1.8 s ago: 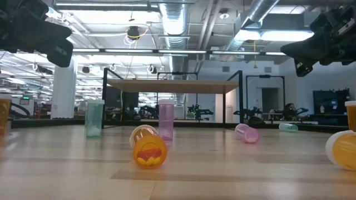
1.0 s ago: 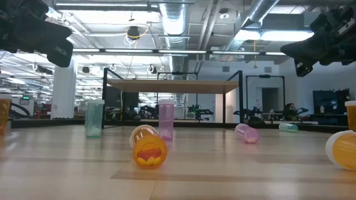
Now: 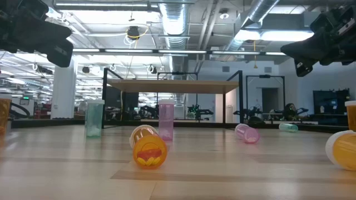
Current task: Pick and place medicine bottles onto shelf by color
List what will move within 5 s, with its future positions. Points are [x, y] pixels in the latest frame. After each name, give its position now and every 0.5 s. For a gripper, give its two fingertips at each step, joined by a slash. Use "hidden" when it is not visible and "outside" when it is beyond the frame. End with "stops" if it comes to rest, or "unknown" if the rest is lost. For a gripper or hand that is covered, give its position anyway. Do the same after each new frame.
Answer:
robot's right gripper: [280, 54]/[279, 56] [280, 54]/[279, 56] [280, 54]/[279, 56] [280, 54]/[279, 56] [279, 36]/[278, 38] [283, 16]/[281, 18] [281, 16]/[280, 18] [279, 21]/[278, 23] [268, 10]/[267, 13] outside/[253, 0] [251, 14]/[251, 16]

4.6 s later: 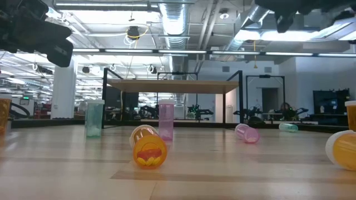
orange pill bottle with white cap: [355, 123] [355, 123] [355, 123] [355, 123] [355, 123] [355, 123] [355, 123] [355, 123] [355, 123] [355, 123] [350, 115]
robot's right gripper: [253, 4]/[252, 7] outside/[251, 1] [272, 2]/[271, 6] [314, 51]/[315, 58] [337, 72]/[335, 74] [329, 65]/[333, 75] [349, 85]/[348, 92] outside/[353, 101] outside outside outside

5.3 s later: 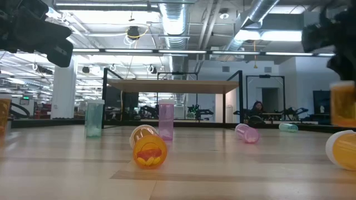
orange pill bottle with white cap: [343, 104] [283, 72] [253, 59] [230, 49] [207, 40] [214, 63] [214, 67] [218, 71] [215, 69] [214, 73] [214, 76]
robot's right gripper: outside/[348, 103] [287, 70]/[285, 75] [239, 42]/[241, 49] [218, 32]/[222, 37] [206, 44]/[211, 48] [214, 68]/[221, 70] [211, 69]/[218, 71] [215, 74]/[222, 76] [211, 73]/[218, 75] [211, 72]/[219, 75] [206, 77]/[214, 79]

